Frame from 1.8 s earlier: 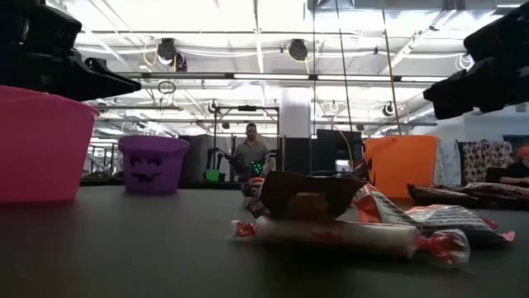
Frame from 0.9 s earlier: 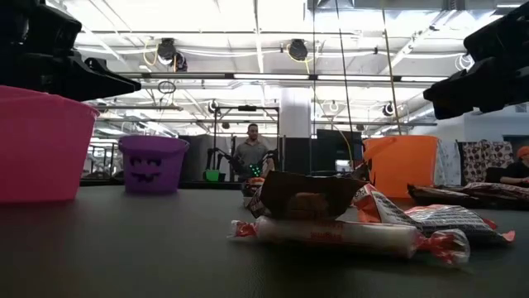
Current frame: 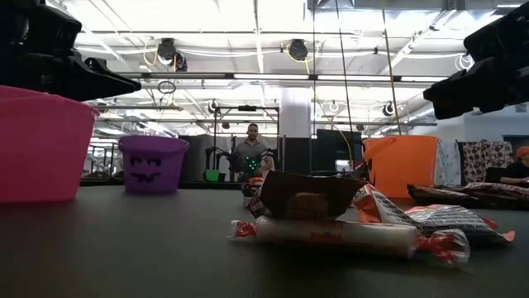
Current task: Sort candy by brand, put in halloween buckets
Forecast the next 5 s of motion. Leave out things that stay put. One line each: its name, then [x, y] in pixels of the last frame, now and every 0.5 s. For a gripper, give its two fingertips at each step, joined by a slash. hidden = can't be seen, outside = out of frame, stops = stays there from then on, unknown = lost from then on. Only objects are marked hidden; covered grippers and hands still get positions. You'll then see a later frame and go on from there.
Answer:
left gripper: [141, 87]/[139, 84] [141, 87]/[139, 84] [141, 87]/[139, 84] [141, 86]/[139, 83] [138, 68]/[141, 78] [154, 63]/[157, 73] [172, 61]/[175, 69] [188, 74]/[185, 76] [191, 76]/[188, 80] stops
right gripper: [424, 93]/[426, 98] [424, 93]/[426, 98] [424, 93]/[426, 98] [420, 88]/[422, 93] [413, 51]/[414, 57] [380, 45]/[379, 53] [343, 50]/[341, 61] [309, 131]/[312, 136] [289, 170]/[286, 169] [303, 192]/[296, 189] [311, 193]/[305, 190]

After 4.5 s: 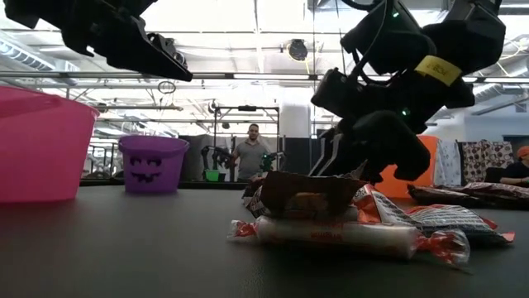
brown wrapped candy bar: hidden hidden hidden hidden hidden [358, 102] [387, 124] hidden hidden hidden hidden
left gripper: [193, 77]/[189, 80] [193, 73]/[192, 79] [193, 69]/[194, 77] [193, 67]/[197, 76] [192, 75]/[192, 80] [191, 74]/[188, 78] [190, 64]/[188, 70] [187, 59]/[186, 65] [180, 47]/[181, 55] [172, 35]/[175, 44] [173, 32]/[176, 41]
right gripper: [303, 192]/[296, 189] [310, 193]/[304, 190] [318, 194]/[312, 191] [330, 190]/[326, 187] [342, 131]/[338, 126] [367, 108]/[363, 102] [395, 127]/[391, 124] [418, 138]/[411, 136] [469, 162]/[460, 157] [521, 185]/[508, 179] [524, 193]/[513, 186]

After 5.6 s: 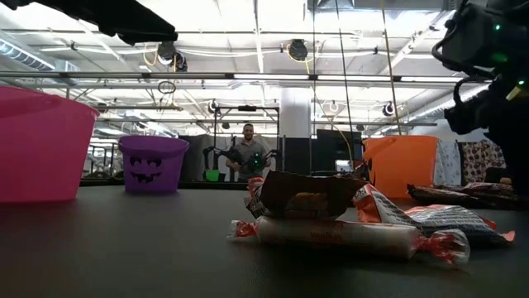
brown wrapped candy bar: [496, 194] [493, 187] [473, 167] [428, 129] [384, 90] hidden hidden hidden hidden hidden hidden
left gripper: [174, 29]/[178, 37] [175, 28]/[178, 37] [175, 27]/[178, 36] [176, 25]/[178, 35] [176, 24]/[179, 34] [176, 23]/[179, 33] [172, 17]/[176, 27] [164, 9]/[167, 20] [159, 16]/[163, 27] [159, 33]/[165, 43] [163, 53]/[169, 63]
right gripper: [527, 201]/[519, 194] [527, 198]/[518, 191] [504, 180]/[496, 173] [450, 140]/[444, 135] [396, 100]/[392, 97] [399, 107]/[392, 107] [388, 110]/[380, 109] [345, 122]/[335, 120] [302, 162]/[288, 159] [293, 190]/[277, 188] [291, 195]/[281, 193]

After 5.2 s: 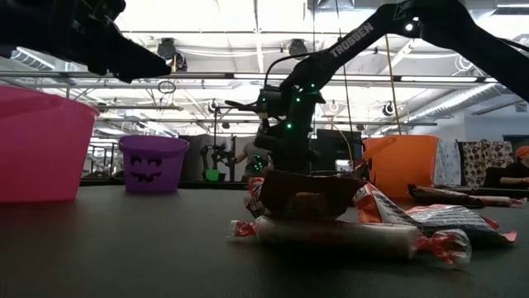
brown wrapped candy bar: hidden hidden [323, 107] [382, 116] [404, 127] hidden hidden hidden hidden hidden hidden
left gripper: [165, 62]/[171, 71] [167, 65]/[172, 75] [164, 62]/[171, 73] [159, 54]/[168, 67] stops
right gripper: [289, 195]/[283, 194] [288, 182]/[283, 180] [331, 104]/[326, 103] [391, 113]/[386, 112] [410, 124]/[406, 124] [404, 116]/[394, 116] [380, 83]/[353, 77] [353, 45]/[306, 32] [164, 47]/[152, 61] [29, 98]/[32, 108] [0, 143]/[0, 145]

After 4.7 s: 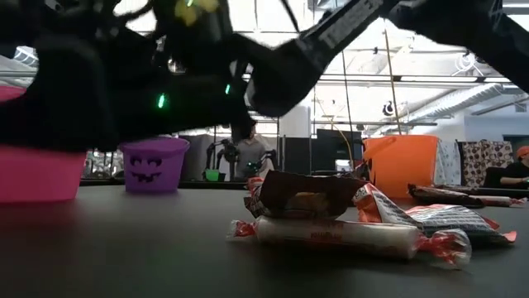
left gripper: [160, 54]/[169, 66] [160, 54]/[169, 66] [160, 54]/[169, 66] [160, 54]/[169, 66] [160, 54]/[169, 66] [160, 54]/[169, 66] [160, 54]/[169, 66] [160, 54]/[169, 66] [160, 54]/[169, 66] [160, 65]/[166, 74] [159, 77]/[162, 84]
right gripper: [0, 132]/[0, 137] [0, 150]/[0, 151] [0, 167]/[0, 165] [0, 180]/[0, 176] [0, 207]/[0, 199] [0, 229]/[0, 216] [0, 194]/[0, 186] [0, 148]/[0, 147] [64, 132]/[70, 137] [28, 149]/[31, 149] [0, 173]/[0, 169]

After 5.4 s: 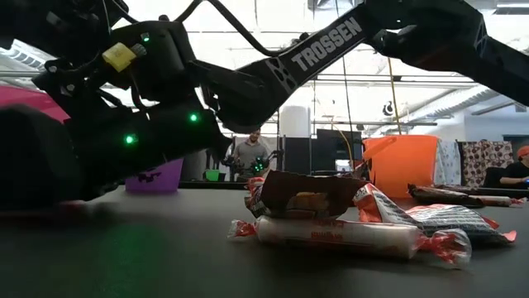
right gripper: [0, 220]/[0, 209] [0, 224]/[0, 214] [16, 203]/[20, 203] [101, 160]/[107, 164] [75, 115]/[81, 120] [10, 120]/[12, 122] [0, 175]/[0, 168] [0, 223]/[0, 208] [0, 232]/[0, 218] [26, 215]/[28, 206] [79, 182]/[84, 175]

